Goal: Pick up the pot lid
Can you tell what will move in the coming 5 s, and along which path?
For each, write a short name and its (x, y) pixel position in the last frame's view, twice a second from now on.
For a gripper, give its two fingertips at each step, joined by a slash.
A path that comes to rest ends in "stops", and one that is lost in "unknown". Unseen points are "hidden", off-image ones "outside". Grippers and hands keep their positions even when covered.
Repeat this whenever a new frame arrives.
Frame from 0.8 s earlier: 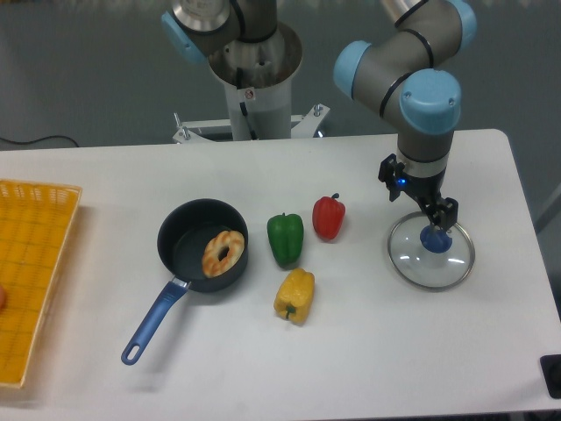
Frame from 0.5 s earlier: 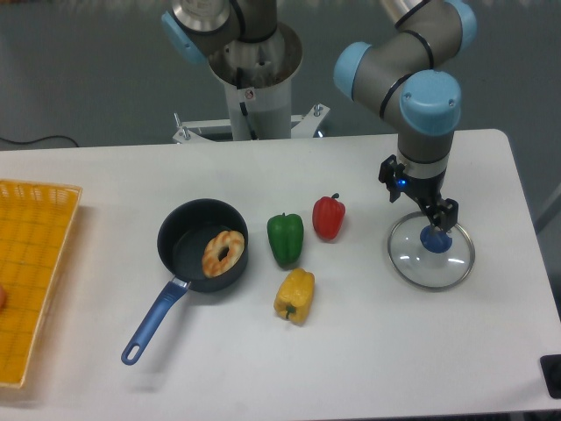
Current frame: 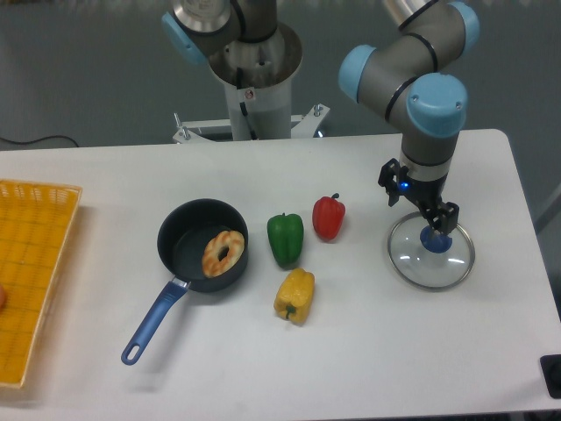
gripper: (429, 236)/(392, 207) (441, 230)/(405, 202) (446, 233)/(415, 201) (447, 247)/(421, 213) (453, 248)/(429, 213) (452, 253)/(430, 216) (461, 254)/(439, 217) (456, 261)/(435, 224) (446, 264)/(426, 227) stops

